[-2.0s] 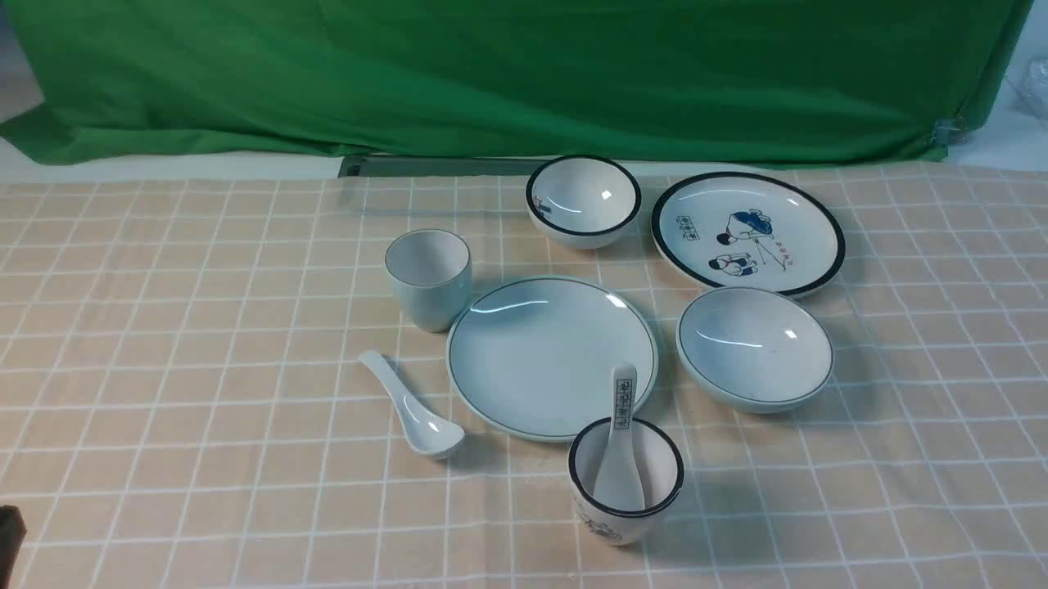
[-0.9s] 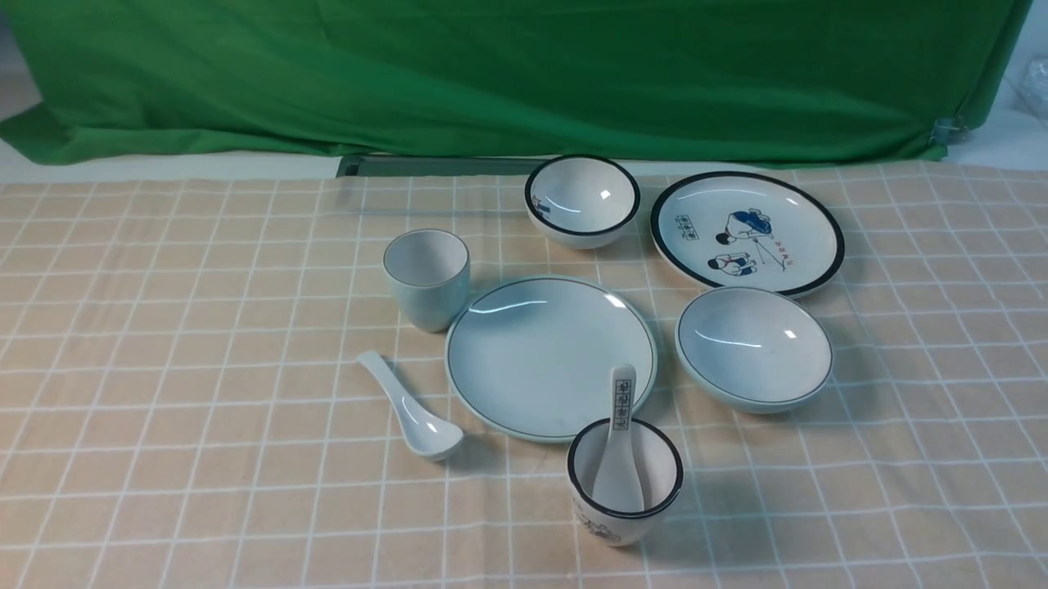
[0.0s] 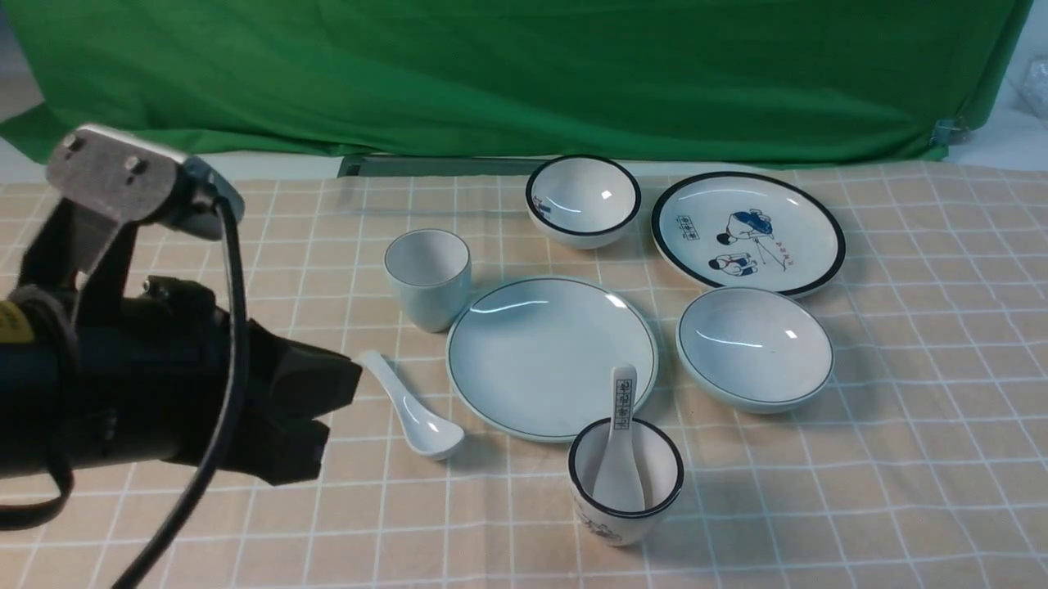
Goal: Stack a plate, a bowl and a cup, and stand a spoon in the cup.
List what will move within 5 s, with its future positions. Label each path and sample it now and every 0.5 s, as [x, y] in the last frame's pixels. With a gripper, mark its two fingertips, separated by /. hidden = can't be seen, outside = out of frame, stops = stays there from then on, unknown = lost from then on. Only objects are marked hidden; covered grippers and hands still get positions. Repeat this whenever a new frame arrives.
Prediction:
pale blue bowl: [755, 349] [755, 349] [757, 347] [769, 339] [738, 319] [577, 279] [564, 336] [557, 342] stops
robot's left gripper: [342, 375]/[342, 375] [338, 332]/[338, 332] [289, 394]/[290, 395] [270, 408]/[270, 409] [261, 407]/[261, 408] [260, 406]/[260, 407] [259, 407]/[259, 407] [259, 390]/[259, 391] [341, 371]/[341, 371] [411, 259]/[430, 284] [432, 268]/[447, 299]
robot's right gripper: outside [997, 438]/[1033, 422] [779, 380]/[809, 342] [727, 421]/[749, 385] [714, 344]/[720, 337] [545, 340]/[551, 332] [530, 381]/[536, 369] [523, 402]/[544, 362] [551, 258]/[580, 213] [893, 328]/[899, 321] [1003, 527]/[1010, 516]

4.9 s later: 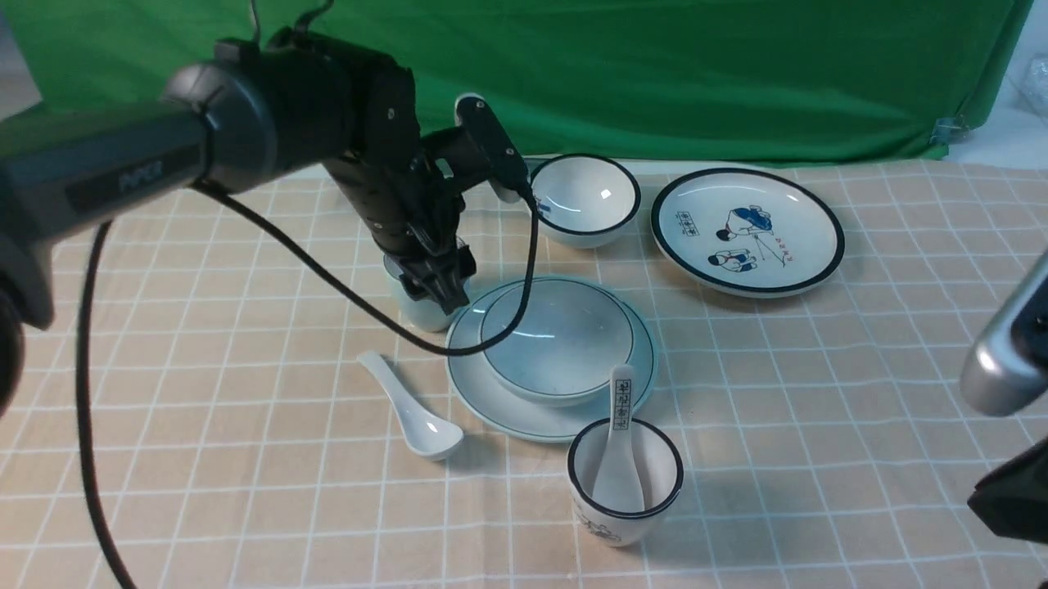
pale blue cup: [429, 280] [492, 300] [545, 317] [558, 326] stops
plain white ceramic spoon: [413, 409] [413, 409] [413, 409] [413, 409] [413, 409] [413, 409] [406, 412] [396, 335] [492, 226] [566, 208] [579, 265]
robot's left gripper: [430, 250]/[451, 291] [445, 264]/[447, 268] [574, 346]/[576, 349] [569, 341]/[582, 366] [434, 250]/[475, 275] [355, 355]/[399, 354] [356, 381]/[403, 380] [373, 347]/[386, 348] [526, 103]/[542, 108] [595, 179]/[608, 185] [589, 215]/[611, 226]
robot's right gripper: [991, 505]/[998, 495] [1016, 520]/[1025, 506] [1013, 519]/[1024, 504] [1013, 521]/[1027, 504] [998, 498]/[1013, 480] stops

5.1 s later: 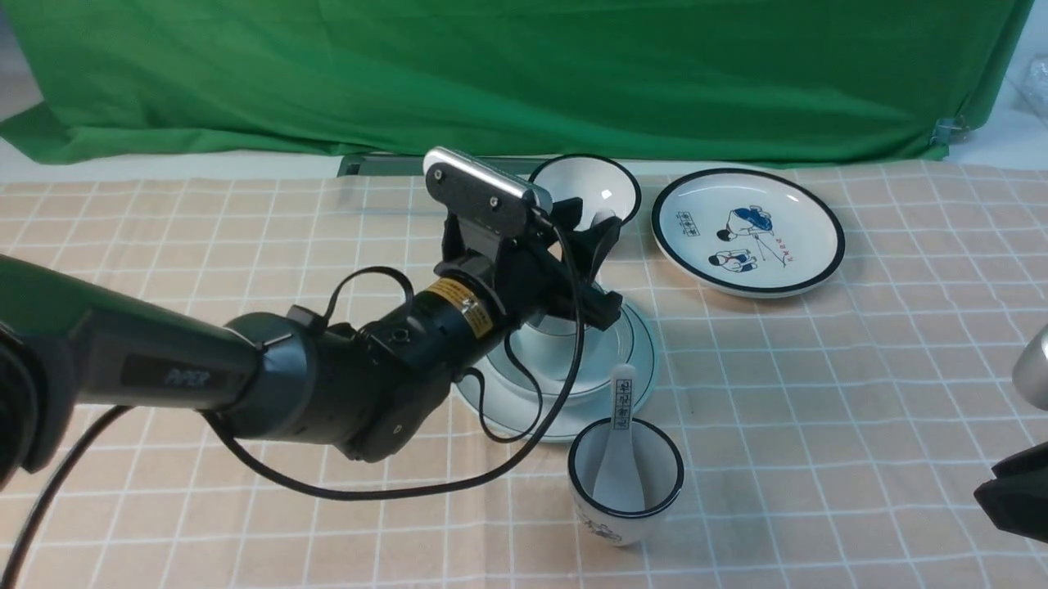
robot's left gripper: [584, 213]/[616, 228] [525, 159]/[573, 182] [206, 153]/[206, 153] [94, 368]/[95, 368] [94, 367]/[95, 368] [94, 367]/[95, 368] [94, 367]/[95, 368] [93, 367]/[94, 367] [94, 368]/[95, 368] [93, 368]/[94, 368] outside
robot's right gripper: [998, 504]/[1017, 483] [999, 466]/[1030, 433] [1005, 437]/[1037, 404] [1013, 425]/[1027, 412] [1012, 405]/[1015, 402] [1010, 403]/[1015, 399] outside outside stops

